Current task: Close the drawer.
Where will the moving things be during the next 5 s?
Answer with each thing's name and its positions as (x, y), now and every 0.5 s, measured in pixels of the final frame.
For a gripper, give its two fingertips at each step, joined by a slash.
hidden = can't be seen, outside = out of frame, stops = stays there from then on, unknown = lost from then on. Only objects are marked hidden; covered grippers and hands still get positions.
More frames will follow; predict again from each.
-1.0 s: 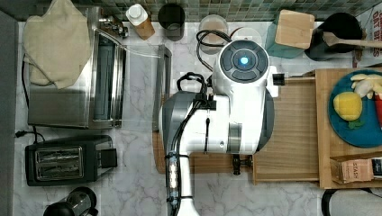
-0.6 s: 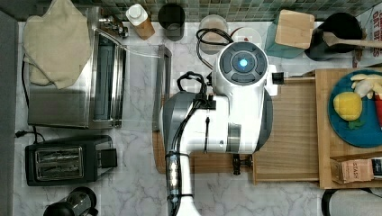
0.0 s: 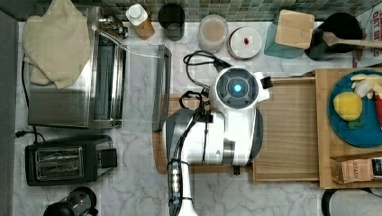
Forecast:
wooden drawer with black handle: (284, 129) (284, 129) (284, 129) (284, 129) (284, 129) (295, 129) (305, 129) (319, 129) (336, 128) (350, 128) (350, 128)
gripper: (226, 104)/(221, 101) (220, 110)/(215, 109) (221, 110)/(217, 109) (224, 117)/(219, 117) (226, 117)/(221, 116) (234, 113)/(230, 113) (245, 111)/(240, 112) (284, 110)/(279, 110) (300, 110)/(296, 110) stops

